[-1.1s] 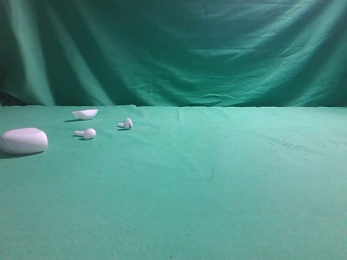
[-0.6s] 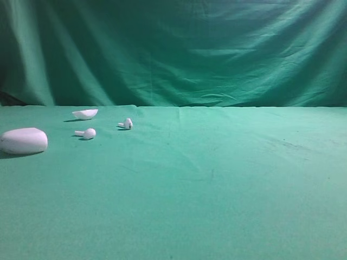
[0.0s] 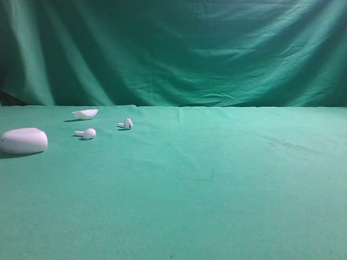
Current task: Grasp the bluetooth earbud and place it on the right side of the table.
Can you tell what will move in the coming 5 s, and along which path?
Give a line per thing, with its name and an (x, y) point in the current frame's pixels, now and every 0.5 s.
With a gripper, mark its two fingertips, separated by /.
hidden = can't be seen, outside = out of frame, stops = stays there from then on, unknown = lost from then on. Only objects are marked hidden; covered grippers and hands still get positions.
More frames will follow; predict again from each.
black robot gripper: outside outside outside (326, 15)/(339, 19) (185, 57)/(194, 59) (136, 93)/(159, 95) (121, 115)/(150, 115) (116, 124)/(144, 123) (122, 128)/(140, 126) outside outside

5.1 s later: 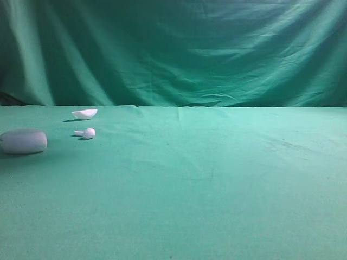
black robot gripper: outside outside outside (340, 142)/(346, 141) (333, 140)/(346, 139) (329, 113)/(346, 112) outside outside outside outside outside

